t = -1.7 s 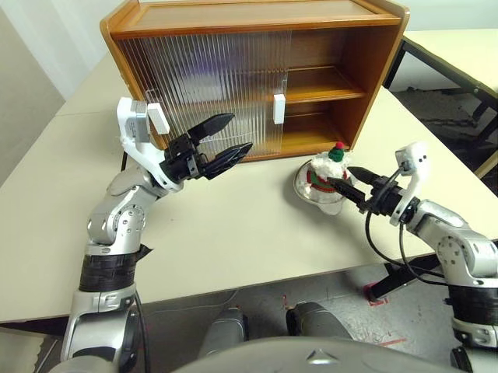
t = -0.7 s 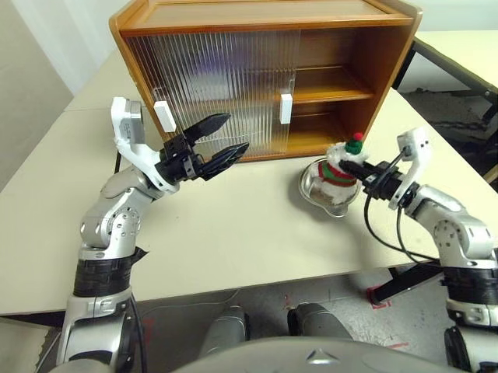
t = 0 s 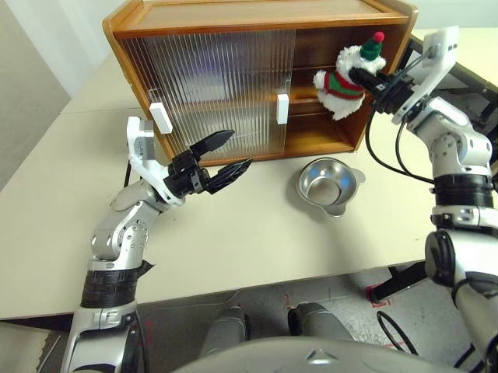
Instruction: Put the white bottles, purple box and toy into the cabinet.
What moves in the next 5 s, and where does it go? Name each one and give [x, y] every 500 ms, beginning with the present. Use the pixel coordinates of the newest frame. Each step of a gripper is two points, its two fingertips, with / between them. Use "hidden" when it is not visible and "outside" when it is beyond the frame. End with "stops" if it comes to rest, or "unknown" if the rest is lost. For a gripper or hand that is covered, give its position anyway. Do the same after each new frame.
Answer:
white plush toy with green hat: [347, 78] [338, 73] [329, 67] [322, 62] [319, 64] [317, 67] [321, 66] [327, 65] stops
steel bowl with handles: [328, 185] [328, 185] [328, 184] [329, 184] [329, 185] [327, 184] [329, 186] [333, 186] [334, 186] [335, 181] [344, 148]
right gripper: [349, 72]/[356, 69] [336, 65]/[345, 62] [323, 57]/[333, 55] [317, 50]/[348, 40] [334, 69]/[362, 61] [358, 128]/[372, 124] [364, 173]/[368, 167] [353, 215]/[352, 197] [340, 219]/[339, 203] [338, 208]/[338, 204] [343, 174]/[343, 170]

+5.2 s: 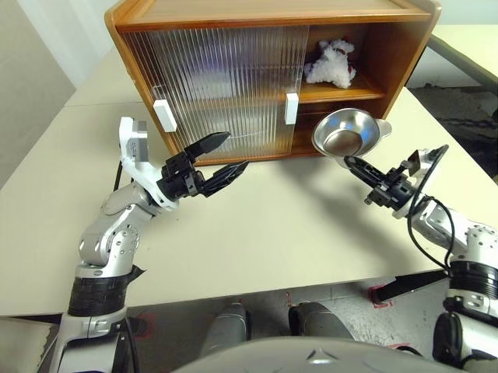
white plush toy with green hat: [330, 65] [334, 65] [339, 65] [344, 65] [327, 65] [318, 66] [324, 66] [326, 65] [318, 65] stops
steel bowl with handles: [347, 135] [340, 131] [334, 126] [330, 123] [316, 121] [308, 121] [314, 120] [314, 120] [307, 119] stops
ribbed glass sliding door with white handle: [236, 94] [239, 93] [243, 93] [247, 92] [232, 94] [224, 95] [233, 94] [271, 92] [294, 91] stops
left gripper: [230, 133]/[249, 161] [224, 134]/[245, 161] [219, 135]/[241, 162] [216, 132]/[240, 160] [229, 127]/[249, 155] [231, 127]/[251, 154] [230, 126]/[250, 153] [231, 126]/[251, 153] [234, 125]/[254, 153] stops
right gripper: [345, 160]/[345, 156] [336, 152]/[336, 147] [327, 145]/[328, 137] [321, 140]/[323, 122] [326, 142]/[330, 123] [282, 146]/[286, 140] [274, 125]/[278, 124] [310, 111]/[315, 110] [359, 113]/[364, 113] [351, 117]/[356, 116] [330, 106]/[335, 105]

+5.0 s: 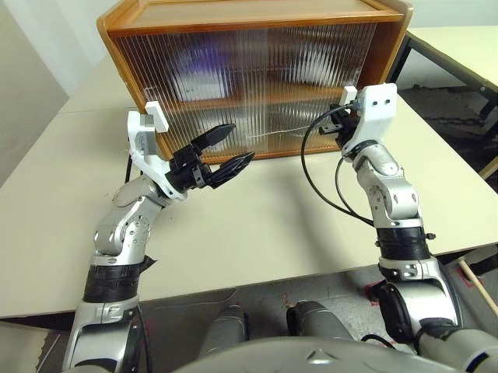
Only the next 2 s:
ribbed glass sliding door with white handle: [296, 91] [323, 91] stops
left gripper: [236, 125]/[255, 152] [235, 127]/[254, 153] [236, 126]/[255, 153] [205, 156]/[234, 170] [174, 174]/[209, 178]
right gripper: [330, 106]/[335, 105] [361, 101]/[366, 101] [349, 106]/[355, 106] [343, 149]/[367, 143] [342, 168]/[374, 159]

